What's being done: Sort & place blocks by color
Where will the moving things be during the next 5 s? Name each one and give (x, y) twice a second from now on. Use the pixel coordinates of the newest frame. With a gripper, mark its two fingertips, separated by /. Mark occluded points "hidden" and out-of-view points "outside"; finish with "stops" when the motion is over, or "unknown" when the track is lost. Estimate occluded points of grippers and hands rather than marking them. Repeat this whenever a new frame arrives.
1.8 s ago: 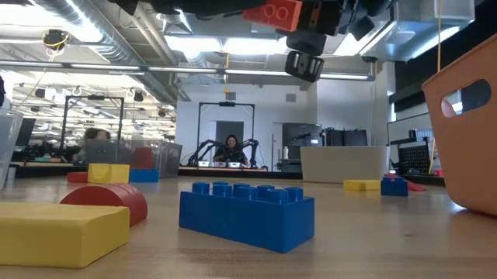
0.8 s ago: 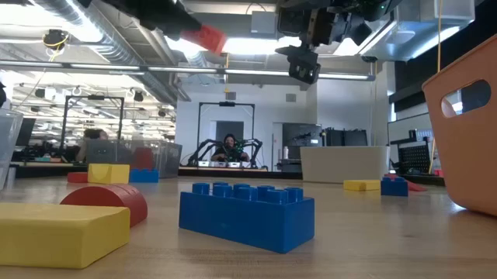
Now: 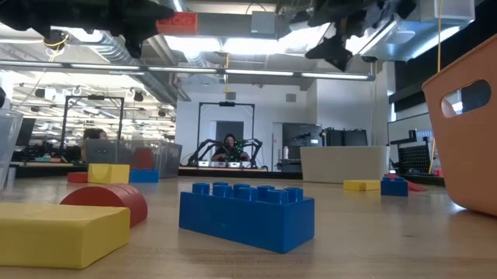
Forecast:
red toy brick: (175, 23) (175, 22) (173, 19) (159, 68) (145, 118) (151, 160) (157, 169) stops
small blue toy brick: (394, 187) (394, 187) (394, 187) (394, 187) (394, 187) (394, 187) (394, 187) (394, 187) (398, 187) (401, 187) (405, 187)
robot's left gripper: (176, 22)/(174, 14) (175, 21)/(173, 12) (174, 19)/(172, 9) (156, 85)/(160, 83) (140, 131)/(145, 131) (140, 122)/(152, 119) (173, 25)/(172, 5) (166, 10)/outside outside outside outside
robot's right gripper: (309, 27)/(307, 56) (303, 7)/(302, 37) (302, 9)/(302, 38) (301, 14)/(302, 41) (300, 19)/(303, 45) (300, 21)/(303, 46) (298, 13)/(301, 41) outside/(297, 10) (370, 90)/(403, 108) (373, 169)/(415, 173) (385, 185)/(411, 186)

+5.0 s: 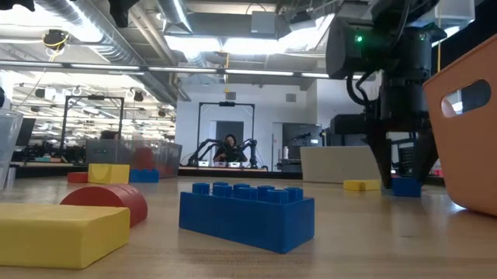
small blue toy brick: (405, 187) (374, 139) (342, 92) (310, 44) (345, 143) hidden hidden hidden hidden hidden hidden
robot's left gripper: outside outside (202, 32)/(200, 14) (199, 12)/outside outside outside outside outside (192, 1)/outside (151, 108)/(155, 101) (145, 157)/(143, 154)
robot's right gripper: (385, 185)/(411, 186) (375, 95)/(382, 103) outside/(317, 10) (311, 43)/(314, 51) (336, 142)/(344, 143) (328, 157)/(345, 160) (309, 95)/(326, 107) outside/(298, 18) outside stops

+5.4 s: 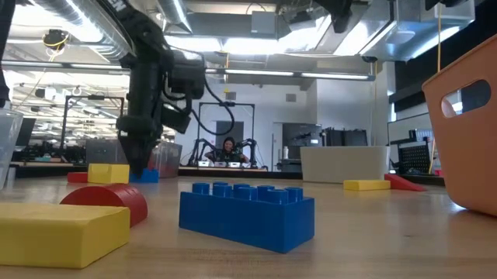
long blue toy brick: (143, 175) (143, 175) (154, 148) (183, 77) (221, 64) (250, 75) (258, 77) (279, 89) (331, 78) (342, 72) (341, 69)
robot's left gripper: (142, 175)/(139, 177) (142, 181)/(139, 184) (150, 160)/(149, 162) (183, 75)/(185, 72) (228, 64)/(230, 61) (253, 87)/(255, 84) (258, 83)/(260, 80) (247, 71)/(251, 62) (205, 12)/outside outside outside
robot's right gripper: outside outside outside outside (269, 28)/(278, 66) (253, 58)/(266, 93) (255, 70)/(261, 87) (266, 81)/(271, 92) (336, 74)/(341, 81) (325, 24)/(329, 30) (325, 25)/(329, 31)

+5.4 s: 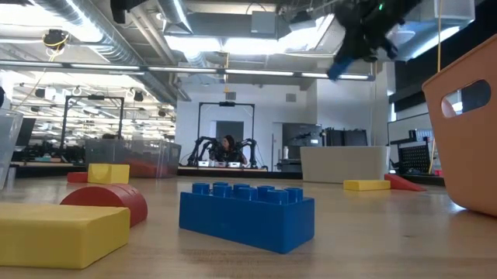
long blue toy brick: (340, 67) (360, 139) hidden hidden hidden hidden hidden hidden hidden hidden hidden
long blue toy brick: (248, 215) (248, 215) (248, 215) (248, 215) (248, 215) (248, 215) (248, 215) (248, 215) (252, 213) (262, 208) (284, 153)
robot's right gripper: (336, 60)/(341, 63) (357, 145)/(363, 145) (350, 151)/(365, 153) (300, 49)/(308, 70) outside/(292, 5) outside outside/(261, 13) (240, 90)/(264, 128) (242, 211)/(269, 206) (266, 220)/(273, 197) (293, 212)/(286, 197)

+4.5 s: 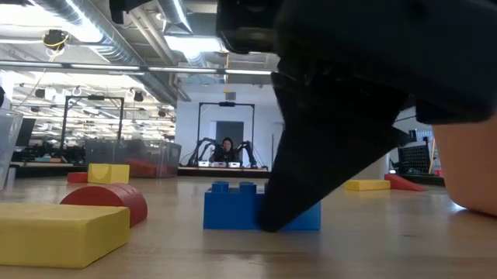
long blue toy brick: (262, 208) (284, 153) (306, 98) (301, 53) (301, 56) (299, 29) (306, 32) (324, 80) hidden hidden hidden
robot's left gripper: outside outside outside outside outside stops
robot's right gripper: (266, 220)/(273, 197) (293, 212)/(286, 197) (308, 105)/(311, 104) (297, 50)/(303, 61) (299, 55)/(303, 63) (298, 16)/(299, 28) (294, 19)/(298, 29) (321, 100)/(329, 102) (322, 152)/(331, 153) (317, 158)/(335, 159) (312, 123)/(331, 128)

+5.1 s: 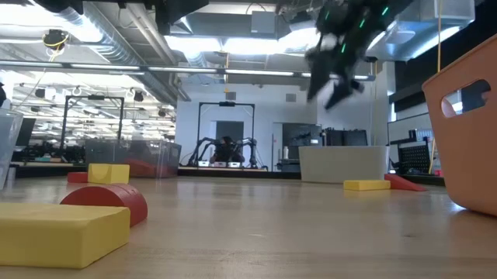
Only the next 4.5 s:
robot's right gripper: (309, 101)/(327, 109) outside/(315, 5) outside/(315, 10) (338, 34)/(331, 58) (374, 139)/(347, 134) (377, 157)/(349, 151) (383, 161)/(352, 155) (394, 170)/(361, 163) (388, 178)/(356, 169) (391, 196)/(359, 187)

